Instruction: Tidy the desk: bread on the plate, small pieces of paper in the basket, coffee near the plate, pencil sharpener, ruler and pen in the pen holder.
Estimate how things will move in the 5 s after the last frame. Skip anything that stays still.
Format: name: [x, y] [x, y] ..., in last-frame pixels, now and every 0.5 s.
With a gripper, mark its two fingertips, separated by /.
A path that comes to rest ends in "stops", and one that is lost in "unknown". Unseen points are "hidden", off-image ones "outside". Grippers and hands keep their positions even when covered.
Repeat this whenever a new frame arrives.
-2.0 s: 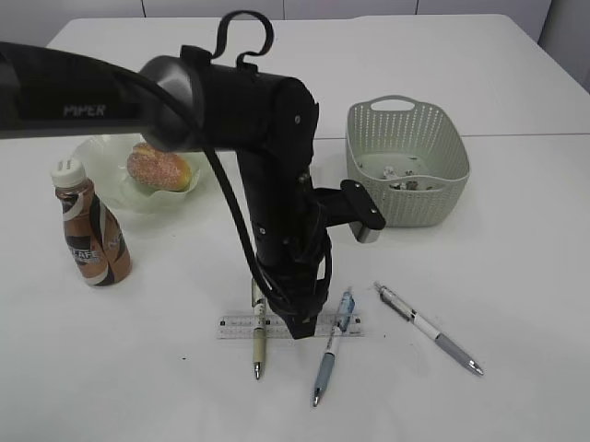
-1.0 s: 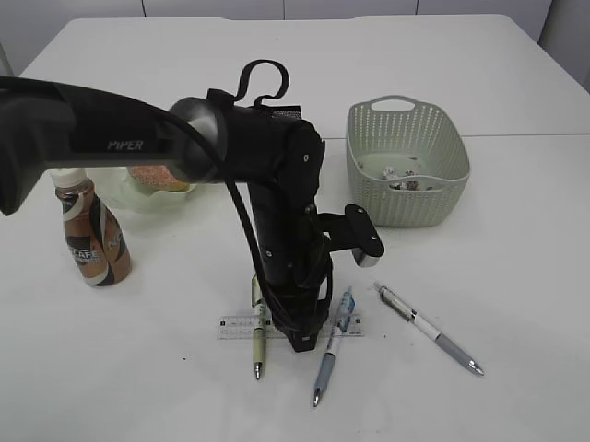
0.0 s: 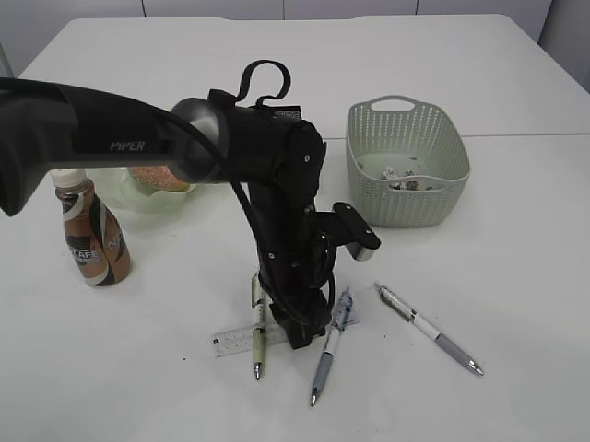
clear plastic ruler: [285, 330] [273, 302] [283, 234] [293, 129] [302, 53] [290, 47] [291, 47] [278, 39] [237, 16] [169, 33] [177, 42]
robot's left gripper: [299, 339]/[306, 356] [284, 313]/[292, 331] [311, 218]/[328, 228] [305, 123]/[324, 129] [325, 8]/[343, 13] [310, 38]/[326, 43] [315, 45]/[331, 49] [298, 15]/[316, 19] outside [191, 12]/[214, 17] [178, 52]/[201, 57]

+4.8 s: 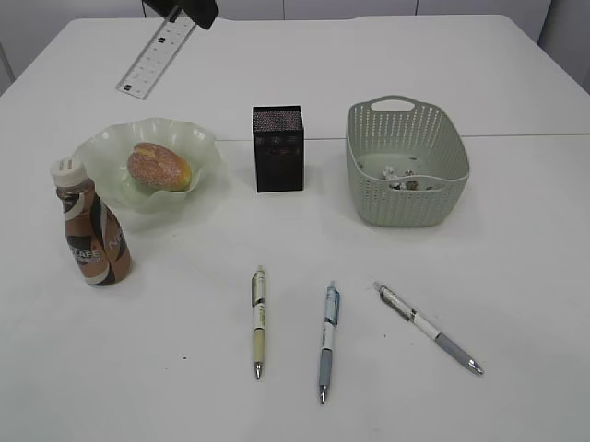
clear plastic ruler: [172, 34] [183, 51] [203, 66] [246, 62] [272, 52] [276, 56] [280, 67] [280, 73] [282, 99] [285, 132] [285, 132]
robot's left gripper: [194, 12]/[217, 16] [176, 47]/[198, 52] [217, 35]/[237, 41] [266, 58]/[285, 63] [287, 43]/[304, 47] [293, 55]/[309, 60] [296, 69]/[312, 73] [296, 69]/[312, 72] [293, 81]/[312, 84] [286, 88]/[316, 93] [281, 69]/[311, 74]

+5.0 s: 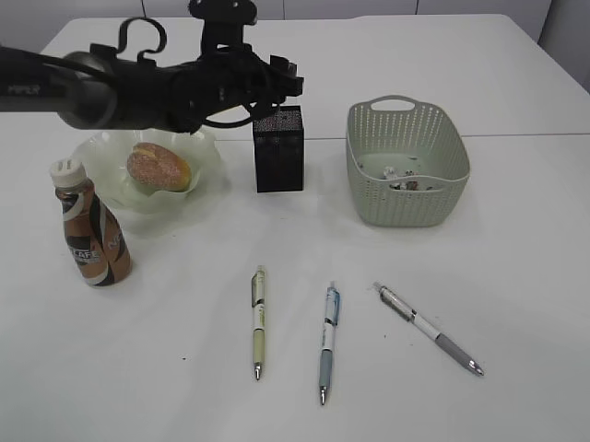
robot's left gripper: [282, 70]/[312, 75] [236, 51]/[261, 57] [101, 55]/[136, 59] outside outside outside outside outside stops
robot's right gripper: outside outside outside [517, 183]/[576, 178] [434, 277]/[472, 260] [402, 306]/[429, 288] [394, 320]/[418, 302] [397, 340]/[420, 322] [407, 345]/[430, 325] [408, 349]/[431, 330] [416, 345]/[422, 340]

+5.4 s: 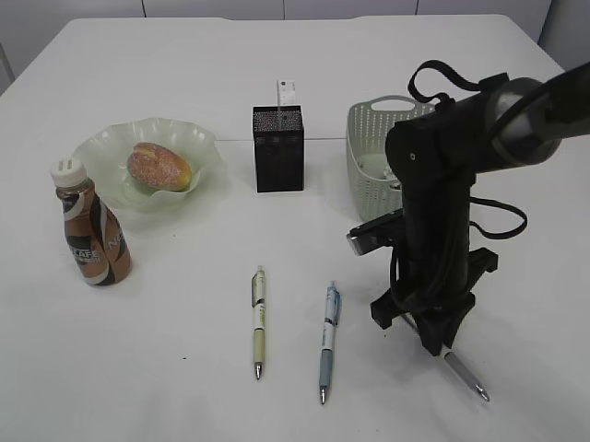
grey and white pen: [439, 347] [410, 306] [413, 251] [388, 154] [342, 69] [300, 49] [286, 69] [281, 82] hidden [288, 137] [288, 137]
robot's right gripper: [432, 355]/[436, 352] [398, 304]/[403, 302] [409, 268]/[414, 266] [378, 164]/[384, 162] [329, 70]/[334, 69] [294, 52]/[298, 51] [279, 73]/[283, 72] [277, 93]/[282, 92] [266, 101]/[290, 97] [271, 66]/[298, 63] [294, 111]/[321, 113]

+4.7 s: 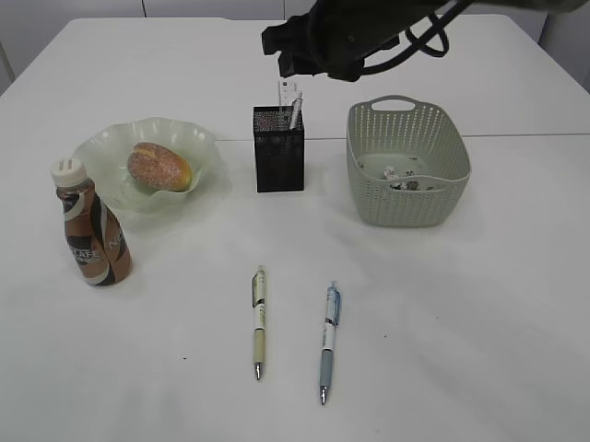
blue and white pen: [328, 343] [328, 343] [328, 343] [328, 343] [328, 343] [328, 343] [328, 343] [328, 343] [327, 344] [326, 345] [321, 313]
robot's right gripper: [280, 69]/[306, 68] [322, 147]/[353, 149] [326, 202]/[365, 207] [329, 243]/[369, 245] [314, 317]/[352, 319] [300, 332]/[338, 336] [295, 333]/[331, 337] [297, 343]/[334, 346] [313, 347]/[320, 347] [318, 353]/[323, 352] [303, 323]/[307, 322]

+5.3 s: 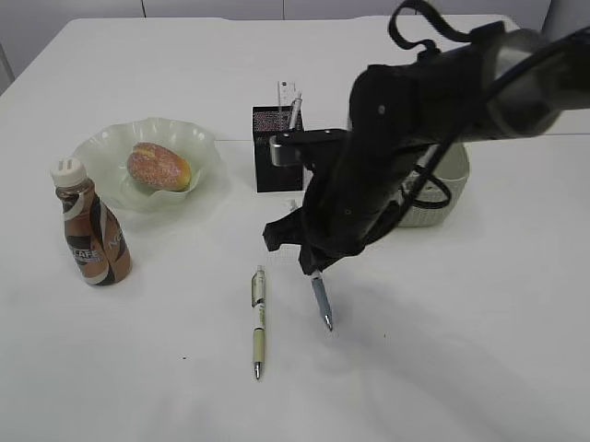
blue and white pen: [312, 265] [362, 228] [342, 135] [297, 54] [273, 42] [277, 62] [277, 79] hidden hidden hidden hidden
robot's right gripper: [302, 269]/[307, 268] [356, 245]/[361, 244] [333, 154]/[338, 152] [289, 59]/[295, 58] [265, 44]/[270, 43] [272, 74]/[277, 73] [269, 86]/[277, 85] [257, 103]/[284, 98] [258, 112]/[290, 109] [259, 196]/[297, 192] [223, 294]/[263, 290]

